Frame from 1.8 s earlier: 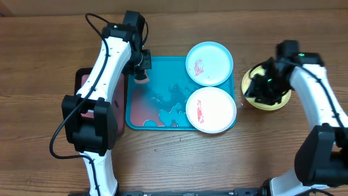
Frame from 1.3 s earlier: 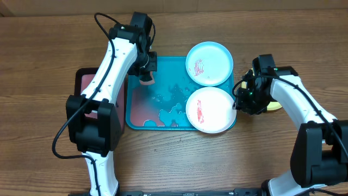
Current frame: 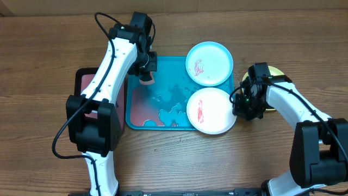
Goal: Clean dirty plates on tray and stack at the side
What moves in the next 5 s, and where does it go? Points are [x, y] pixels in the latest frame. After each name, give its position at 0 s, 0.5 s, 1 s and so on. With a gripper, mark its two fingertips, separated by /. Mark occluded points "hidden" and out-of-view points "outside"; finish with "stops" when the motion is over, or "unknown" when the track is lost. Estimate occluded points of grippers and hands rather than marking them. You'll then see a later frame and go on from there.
white plate: [212, 111] [179, 98] [166, 95] [161, 101] stops
pink sponge: [147, 80] [144, 82] [141, 83] [145, 97] [147, 106] [147, 107] [147, 108] [152, 110] [162, 111] [164, 114] [167, 111]
robot's left gripper: [147, 72]/[147, 72] [145, 74]/[145, 74] [141, 75]/[141, 75] [150, 93]/[150, 93] [159, 109]/[159, 109] [139, 99]/[139, 99] [165, 101]/[165, 101] [139, 111]/[139, 111] [165, 106]/[165, 106] [143, 112]/[143, 112] [171, 106]/[171, 106]
robot's right gripper: [237, 114]/[237, 114] [206, 102]/[206, 102] [191, 102]/[191, 102] [186, 104]/[186, 104] stops

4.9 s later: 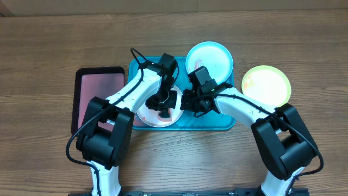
white plate: [159, 104] [162, 100] [160, 103] [160, 104] [160, 104] [159, 104] [160, 104] [160, 103] [161, 101] [162, 103] [174, 105]
pink sponge: [165, 115] [172, 99] [146, 102] [148, 102] [150, 102] [151, 110] [167, 111] [150, 108] [156, 92] [166, 89] [154, 67]
robot's left gripper: [167, 110]/[167, 110] [172, 92]/[172, 92] [143, 99]/[143, 99] [166, 111]/[167, 111] [165, 96]/[165, 96] [142, 104]/[142, 104] [174, 106]/[174, 106] [145, 108]/[145, 108] [147, 84]/[147, 84] [172, 90]/[172, 90] [151, 66]/[151, 66]
robot's right gripper: [186, 105]/[186, 105] [187, 104]/[187, 104] [187, 105]/[187, 105] [186, 105]/[186, 105] [186, 105]/[186, 105] [186, 105]/[186, 105] [186, 105]/[186, 105] [186, 105]/[186, 105] [186, 105]/[186, 105] [187, 106]/[187, 106] [203, 106]/[203, 106]

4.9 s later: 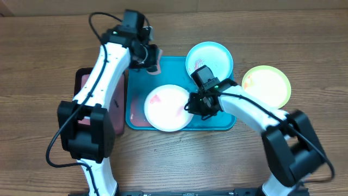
white plate: [169, 108] [194, 91] [194, 76] [194, 68] [193, 68] [193, 68] [176, 102] [199, 92] [259, 75] [268, 84] [267, 87]
pink sponge: [154, 65] [153, 75] [153, 77] [153, 78] stops
robot's left gripper: [152, 63]/[152, 63] [152, 69]/[152, 69] [152, 73]/[152, 73] stops
robot's right gripper: [197, 109]/[197, 109] [219, 92]/[219, 92] [220, 80]/[220, 80] [215, 82]/[215, 82] [215, 82]/[215, 82] [215, 82]/[215, 82] [201, 101]/[201, 101] [219, 98]/[219, 98] [289, 87]/[289, 87] [290, 100]/[293, 103] [273, 67]/[282, 74]

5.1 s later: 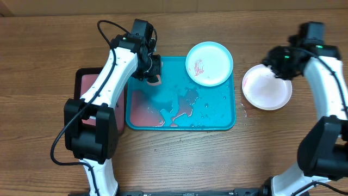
light blue plate: [209, 64] [209, 64] [202, 68] [188, 85] [176, 97] [173, 98] [174, 93] [174, 92] [175, 92] [174, 94] [173, 96]
pink sponge: [154, 80] [152, 80] [152, 80] [152, 80] [152, 80] [152, 80] [152, 83] [160, 99] [164, 103] [161, 102] [157, 100]
robot's left gripper: [153, 73]/[154, 73] [152, 73]/[152, 73] [151, 73]/[152, 73] [151, 73]/[151, 73] [151, 73]/[151, 73] [151, 73]/[151, 73] [153, 77]/[153, 77] [159, 93]/[159, 93] [169, 100]/[169, 100] [172, 89]/[172, 89] [153, 94]/[154, 94]
robot's right gripper: [261, 62]/[271, 68] [226, 71]/[235, 75] [224, 77]/[228, 79] [216, 92]/[216, 92] [192, 95]/[205, 95] [197, 94]/[197, 94] [200, 97]/[200, 97] stops

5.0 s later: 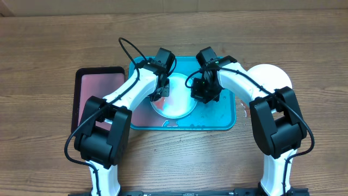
pink sponge: [157, 100] [172, 101] [158, 100] [174, 103] [166, 100] [161, 106] [156, 104] [163, 102] [171, 102] [173, 108] [175, 108]
robot's left gripper: [153, 94]/[154, 94] [173, 96]/[173, 96] [155, 96]/[155, 96] [179, 98]/[179, 98] [154, 94]/[154, 94] [178, 99]/[178, 99] [150, 99]/[150, 99] [176, 105]/[176, 105] [160, 96]/[161, 96] [165, 108]/[165, 108] [175, 102]/[176, 102]

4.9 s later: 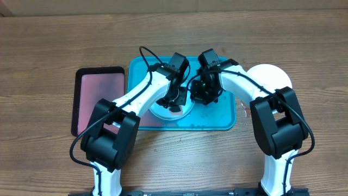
light blue plate: [170, 97] [168, 95] [167, 98] [166, 100] [167, 99] [170, 101] [198, 89] [211, 77] [212, 72] [214, 68] [216, 66]
pink sponge: [176, 109] [175, 100] [172, 91] [157, 100] [169, 105] [153, 91] stops
robot's left gripper: [176, 104]/[176, 104] [180, 96]/[180, 96] [172, 80]/[172, 80] [152, 97]/[152, 97] [174, 97]/[174, 97] [149, 87]/[149, 87] [149, 81]/[149, 81] stops
robot's right gripper: [195, 101]/[195, 101] [192, 102]/[192, 102] [192, 104]/[192, 104] [191, 104]/[191, 104] [191, 104]/[191, 104] [193, 105]/[193, 105] [222, 93]/[222, 93] [236, 85]/[236, 85] [231, 81]/[231, 81] [236, 82]/[236, 82] [237, 80]/[237, 80]

